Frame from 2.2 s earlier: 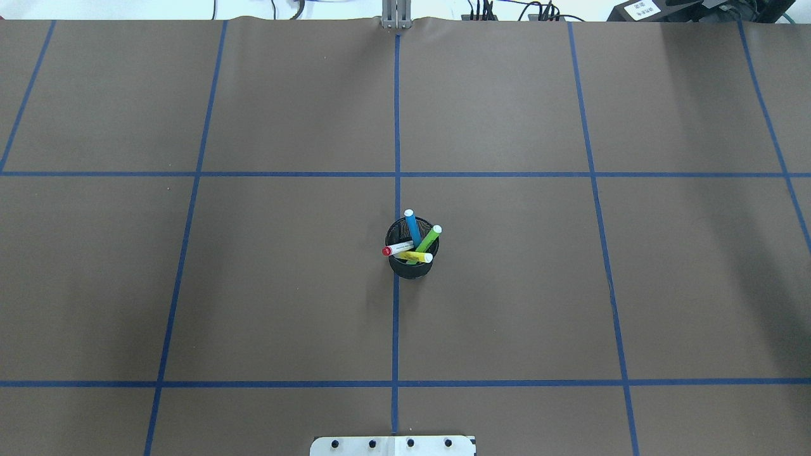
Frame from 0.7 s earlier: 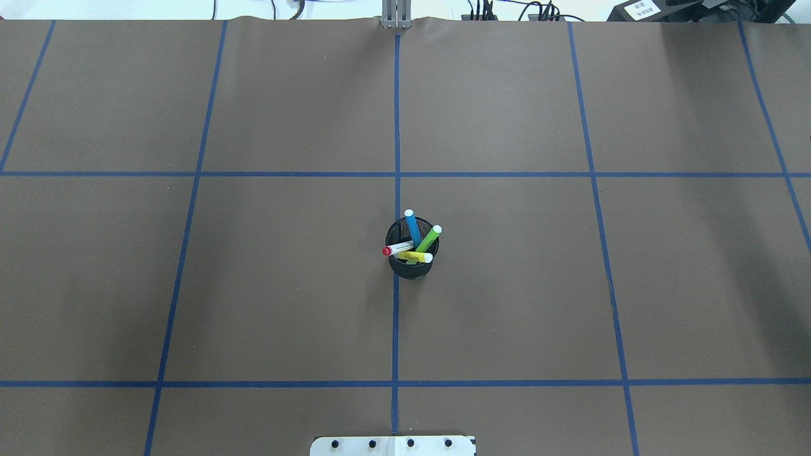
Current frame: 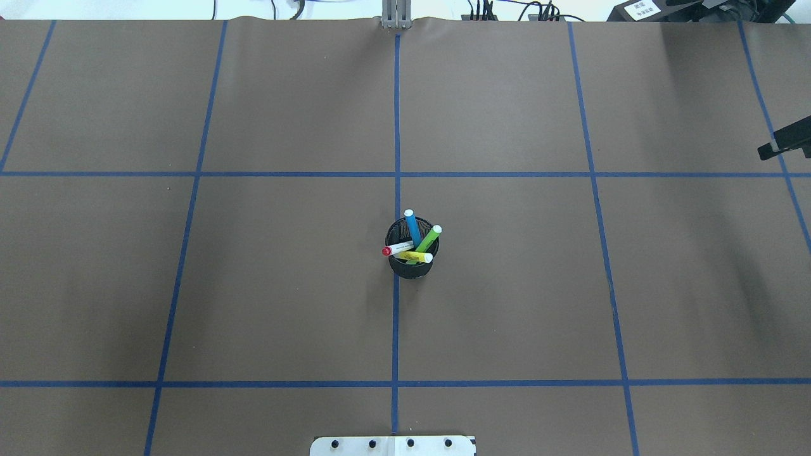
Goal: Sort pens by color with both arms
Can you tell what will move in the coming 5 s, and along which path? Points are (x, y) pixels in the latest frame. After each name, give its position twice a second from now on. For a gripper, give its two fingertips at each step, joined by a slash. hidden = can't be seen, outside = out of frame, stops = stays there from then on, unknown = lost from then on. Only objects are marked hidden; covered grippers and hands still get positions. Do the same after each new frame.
robot's right gripper: (762, 155)/(804, 153) (648, 142)/(694, 146) (515, 147)/(564, 161) (442, 151)/(496, 167) (395, 167)/(449, 177) (375, 173)/(422, 180) (367, 174)/(422, 180) (370, 193)/(423, 183) (383, 205)/(420, 197) (397, 207)/(423, 201) (396, 205)/(408, 202)

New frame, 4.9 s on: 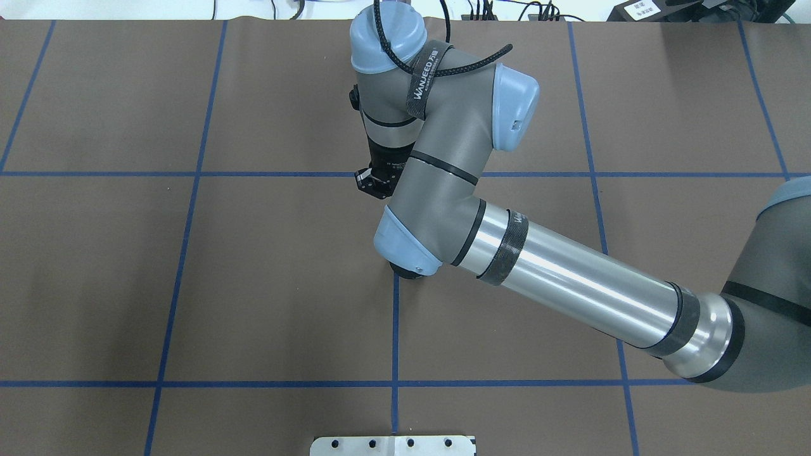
robot's right gripper: (397, 205)/(409, 202) (387, 207)/(414, 199) (387, 211)/(425, 200) (402, 216)/(420, 210) (408, 215)/(417, 212) (401, 178)/(411, 175) (395, 103)/(407, 100) (446, 58)/(456, 57) (473, 47)/(483, 45) (481, 49)/(490, 48) (474, 78)/(484, 76)

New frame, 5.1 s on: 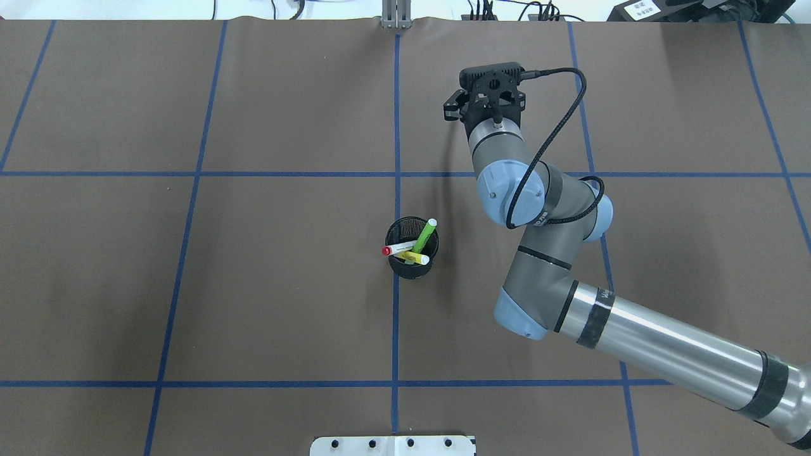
robot's left gripper: outside outside outside outside outside outside outside outside outside (124, 147)/(169, 128) (274, 195)/(321, 174)
robot's right gripper: (474, 83)/(483, 82) (484, 109)/(493, 108) (476, 108)/(485, 107) (474, 108)/(483, 107) (468, 111)/(494, 107) (445, 111)/(491, 104) (413, 116)/(461, 113) (418, 120)/(463, 126) (504, 104)/(545, 114) (599, 106)/(636, 115) (667, 107)/(702, 113)

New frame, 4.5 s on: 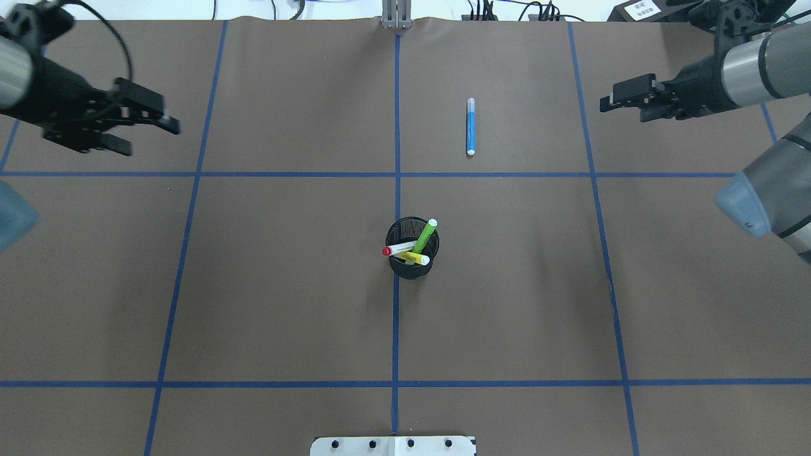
white marker with red cap: (403, 247) (403, 247) (403, 247) (403, 247) (403, 247) (403, 247) (403, 247) (405, 246) (405, 229) (398, 191) (375, 128)
robot's left gripper: (131, 148)/(176, 129) (276, 196)/(323, 176) (336, 241)/(384, 224) (358, 242)/(404, 224) (363, 245)/(406, 228) (369, 251)/(407, 237) (378, 250)/(403, 240) (383, 249)/(402, 241) (393, 242)/(401, 239) (382, 195)/(390, 190) (352, 130)/(360, 124)
robot's right gripper: (601, 106)/(639, 115) (669, 107)/(703, 113) (695, 111)/(727, 115) (700, 117)/(733, 122) (702, 119)/(735, 124) stops

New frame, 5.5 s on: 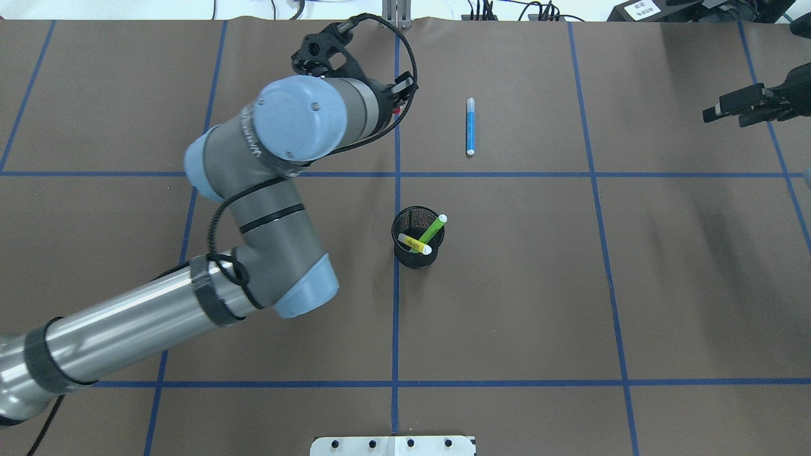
white marker with red cap: (398, 103) hidden (428, 119) (427, 129) stops
robot's left gripper: (393, 103)/(401, 98) (431, 96)/(438, 91) (425, 111)/(432, 107) (427, 126)/(434, 122) (424, 129)/(436, 122) (424, 118)/(458, 99) (340, 109)/(373, 89) (203, 99)/(235, 83) (116, 103)/(148, 90) (107, 107)/(139, 95) (109, 106)/(142, 93)
robot's right gripper: (706, 117)/(740, 121) (707, 120)/(741, 122) (697, 130)/(732, 132) (690, 131)/(725, 136) (690, 128)/(724, 132) (681, 122)/(715, 127) (604, 102)/(637, 121) (490, 141)/(524, 166) (428, 184)/(468, 200) (430, 216)/(468, 222) (434, 220)/(461, 221)

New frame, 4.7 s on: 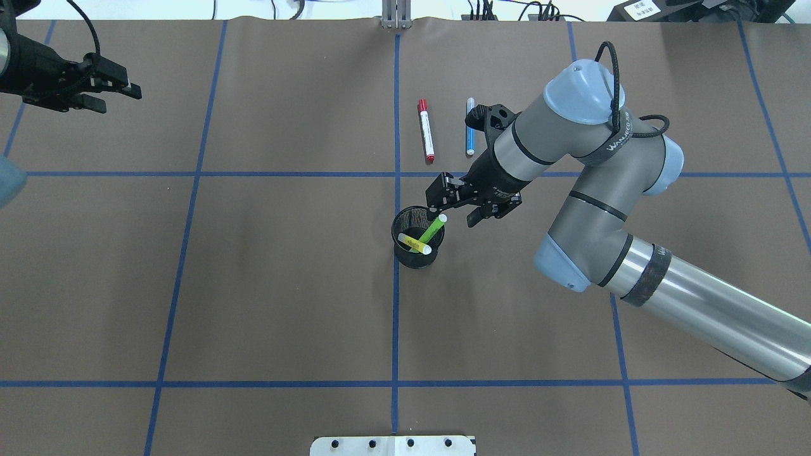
green pen: (428, 234) (428, 234) (428, 234) (428, 234) (429, 234) (428, 234) (427, 233) (427, 233) (426, 232) (425, 226) (423, 183)
yellow pen: (414, 243) (414, 243) (414, 243) (414, 243) (414, 243) (413, 243) (413, 243) (414, 243) (414, 243) (410, 240) (404, 227)
robot's right gripper: (431, 219)/(465, 223) (432, 217)/(458, 218) (426, 216)/(452, 216) (427, 221)/(452, 220) (430, 224)/(452, 223) (429, 222)/(446, 222) (427, 220)/(444, 219) (428, 219)/(444, 218) (428, 219)/(444, 218) (433, 216)/(441, 215) (438, 162)/(448, 162)

